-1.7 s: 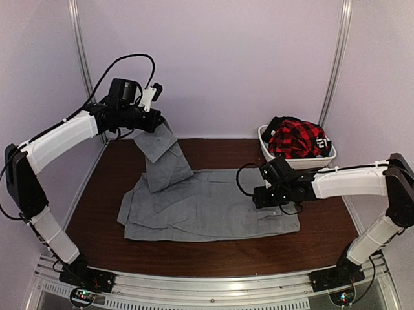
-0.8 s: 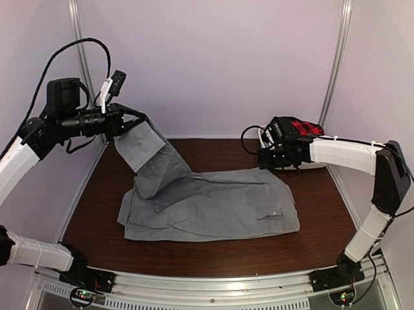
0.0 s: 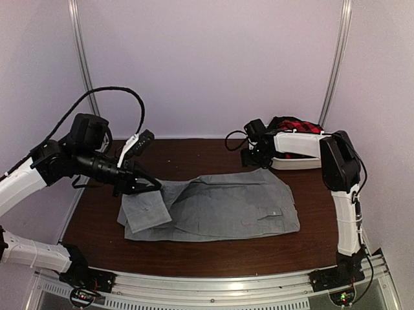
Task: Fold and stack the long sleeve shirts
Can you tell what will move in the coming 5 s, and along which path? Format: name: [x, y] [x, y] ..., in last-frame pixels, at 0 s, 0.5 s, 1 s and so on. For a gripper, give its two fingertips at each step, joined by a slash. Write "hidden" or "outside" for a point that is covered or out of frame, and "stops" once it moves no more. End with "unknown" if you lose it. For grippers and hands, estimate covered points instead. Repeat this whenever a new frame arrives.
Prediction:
robot's left gripper: [160, 186]/[160, 186] [153, 200]/[153, 201] [158, 193]/[158, 193] [162, 188]/[162, 189] [170, 198]/[174, 208] [135, 196]/[149, 197] [134, 202]/[147, 201] [144, 198]/[146, 197] [146, 173]/[146, 173] [144, 176]/[145, 176] [146, 173]/[148, 173]
robot's right gripper: [245, 162]/[258, 162] [246, 164]/[260, 163] [248, 169]/[261, 167] [265, 180]/[274, 177] [274, 183]/[284, 181] [269, 173]/[279, 172] [268, 177]/[278, 176] [267, 179]/[277, 177] [268, 184]/[278, 182] [269, 196]/[279, 194] [255, 202]/[265, 201]

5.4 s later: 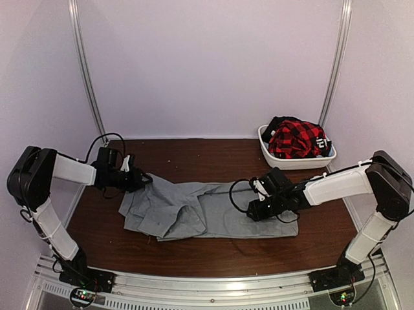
grey long sleeve shirt: [206, 209] [207, 207] [208, 203] stops
robot's left gripper: [146, 184]/[152, 180] [150, 176]/[150, 176] [150, 162]/[150, 162] [148, 172]/[153, 169] [144, 161]/[154, 157] [168, 183]/[178, 181] [166, 196]/[176, 195] stops
robot's right gripper: [247, 214]/[257, 211] [249, 213]/[258, 211] [250, 211]/[260, 208] [251, 211]/[261, 208] [255, 188]/[270, 186] [274, 172]/[289, 172] [276, 175]/[289, 176] [281, 181]/[285, 181] [286, 184]/[290, 184] [285, 186]/[292, 186] [273, 166]/[285, 168]

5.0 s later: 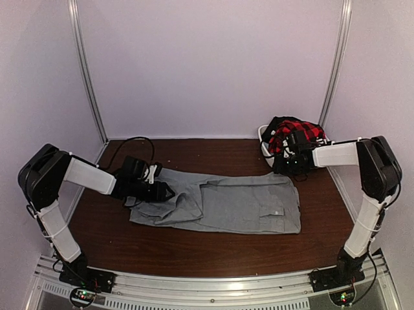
robot's left gripper: [164, 196]/[174, 195] [164, 196]/[174, 195] [164, 196]/[174, 195] [164, 196]/[174, 195] [164, 196]/[174, 196] [164, 196]/[174, 195] [164, 196]/[175, 195] [164, 196]/[175, 195] [162, 197]/[173, 196] [157, 185]/[169, 185] [152, 206]/[165, 208]
robot's right gripper: [273, 167]/[285, 169] [272, 175]/[284, 176] [276, 176]/[278, 176] [283, 177]/[283, 177] [285, 191]/[286, 191] [278, 198]/[283, 199] [285, 197]/[293, 199] [277, 188]/[287, 190] [272, 199]/[281, 199] [278, 197]/[287, 197] [273, 190]/[282, 190]

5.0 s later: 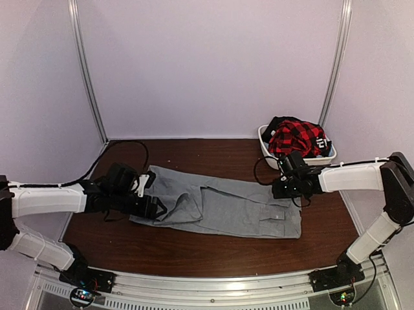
robot's left gripper: [152, 208]/[166, 210] [153, 216]/[167, 220] [154, 212]/[166, 216] [157, 214]/[163, 217] [168, 192]/[169, 192] [194, 181]/[194, 181] [208, 181]/[212, 189] [183, 169]/[198, 180] [168, 180]/[180, 180] [176, 183]/[183, 182] [182, 182]/[183, 182]
robot's right gripper: [272, 190]/[281, 190] [270, 192]/[279, 192] [269, 196]/[278, 195] [268, 196]/[277, 195] [267, 189]/[276, 189] [266, 186]/[275, 185] [267, 191]/[276, 190] [264, 190]/[273, 190] [260, 195]/[269, 194] stops

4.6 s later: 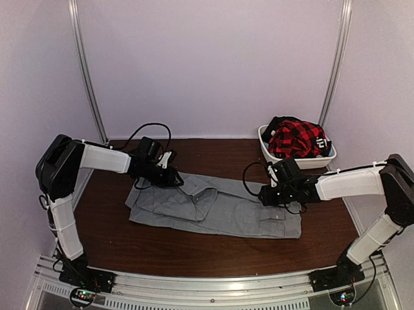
robot's left gripper: [177, 184]/[183, 183] [185, 179]/[185, 179] [198, 168]/[198, 168] [212, 163]/[212, 163] [214, 164]/[214, 164] [213, 167]/[213, 166] [194, 165]/[200, 160] [181, 167]/[190, 165] [179, 181]/[189, 181] [173, 191]/[184, 192] [169, 196]/[180, 198]
robot's right gripper: [258, 197]/[267, 196] [255, 197]/[265, 195] [233, 179]/[249, 173] [210, 191]/[227, 185] [211, 183]/[223, 179] [223, 184]/[223, 184] [258, 185]/[258, 185] [273, 195]/[273, 195] [268, 199]/[270, 200] [278, 196]/[287, 197] [275, 184]/[288, 185]

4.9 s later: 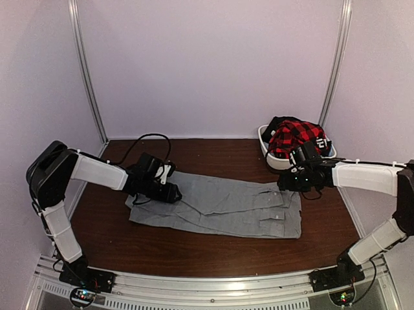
grey long sleeve shirt: [212, 204] [212, 204] [216, 203] [214, 202] [213, 206] [213, 207] [212, 207] [223, 205] [232, 205] stops
robot's left gripper: [170, 196]/[181, 197] [159, 202]/[171, 203] [160, 201]/[172, 201] [170, 172]/[181, 172] [154, 168]/[173, 166] [145, 169]/[162, 165] [150, 183]/[167, 182] [160, 198]/[178, 198] [168, 197]/[187, 202] [197, 218]/[208, 240] [209, 238]/[215, 263]
robot's right gripper: [277, 183]/[291, 185] [267, 197]/[279, 197] [271, 204]/[283, 204] [250, 227]/[263, 226] [229, 219]/[249, 214] [192, 176]/[209, 171] [180, 172]/[194, 172] [204, 161]/[218, 165] [224, 160]/[240, 165] [244, 169]/[264, 169] [259, 185]/[278, 185]

